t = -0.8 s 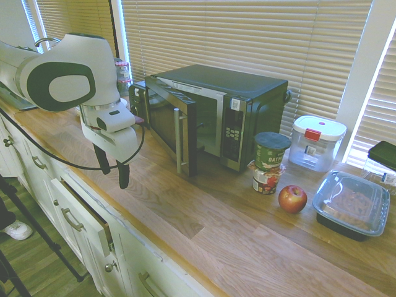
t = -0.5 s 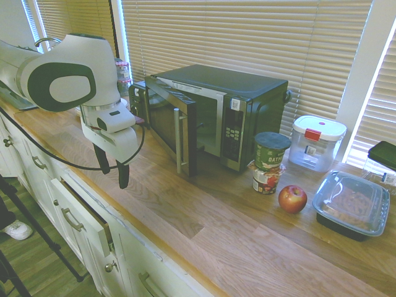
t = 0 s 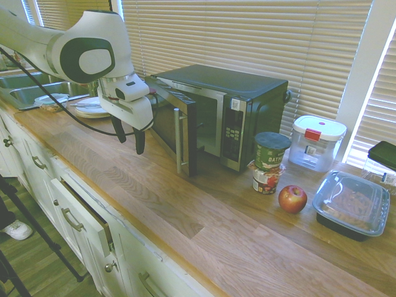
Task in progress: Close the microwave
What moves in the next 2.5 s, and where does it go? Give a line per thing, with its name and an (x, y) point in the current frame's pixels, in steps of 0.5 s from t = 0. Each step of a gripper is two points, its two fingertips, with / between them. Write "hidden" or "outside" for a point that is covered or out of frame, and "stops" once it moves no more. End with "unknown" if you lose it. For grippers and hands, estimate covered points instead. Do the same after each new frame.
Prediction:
microwave door: (170, 124) (174, 123) (178, 121) (183, 119) (185, 119) (187, 119)
gripper: (140, 149)/(125, 139) (150, 131)/(135, 122) (162, 121)/(149, 112) (188, 109)/(175, 100) (200, 114)/(187, 106) (187, 126)/(173, 117)

